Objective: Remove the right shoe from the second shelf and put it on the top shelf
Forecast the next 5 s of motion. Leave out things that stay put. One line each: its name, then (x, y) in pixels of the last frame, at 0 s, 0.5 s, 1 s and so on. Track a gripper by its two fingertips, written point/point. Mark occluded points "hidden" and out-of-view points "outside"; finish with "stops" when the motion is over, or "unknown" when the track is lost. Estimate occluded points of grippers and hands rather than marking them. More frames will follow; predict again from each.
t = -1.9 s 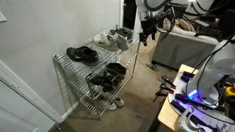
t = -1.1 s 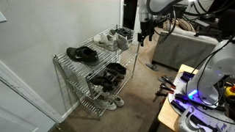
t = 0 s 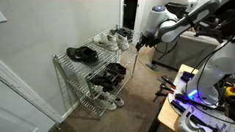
gripper: (146, 46)/(138, 50) (145, 51)/(138, 56) (144, 51)/(136, 55) (136, 58)/(129, 61) (131, 59)/(124, 62) (128, 59)/(122, 62) (128, 59)/(122, 62) (127, 62)/(121, 66) (127, 64)/(122, 69) (127, 66)/(121, 70) (127, 65)/(120, 68)

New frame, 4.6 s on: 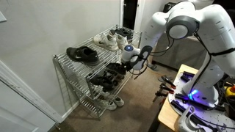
black sneaker: (116, 69) (116, 69) (116, 69) (116, 69) (117, 69) (118, 69) (123, 68) (130, 65) (137, 62) (140, 57) (142, 52)
gripper: (127, 66)/(121, 70) (127, 64)/(121, 68) (129, 66)/(123, 69) (127, 68)/(123, 70) (125, 69)/(125, 69) (127, 69)/(126, 69) (133, 68)/(132, 68) (139, 64)/(139, 65) (146, 62)/(145, 62) (148, 60)/(148, 60) (150, 56)/(149, 56)

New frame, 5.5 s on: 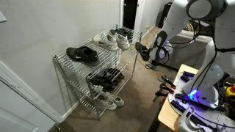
black sneaker: (143, 52) (144, 51) (148, 46) (150, 39) (146, 31) (140, 29) (136, 28) (134, 29) (131, 31) (129, 32) (129, 33)
gripper: (150, 56)/(149, 56) (150, 56)/(149, 55) (155, 52)/(154, 52) (155, 45)/(154, 44) (151, 38)/(150, 37) (146, 35)/(145, 34) (145, 31)/(144, 31) (143, 32)/(142, 32) (139, 33)/(139, 33) (138, 34)/(135, 33) (139, 31)/(133, 31)

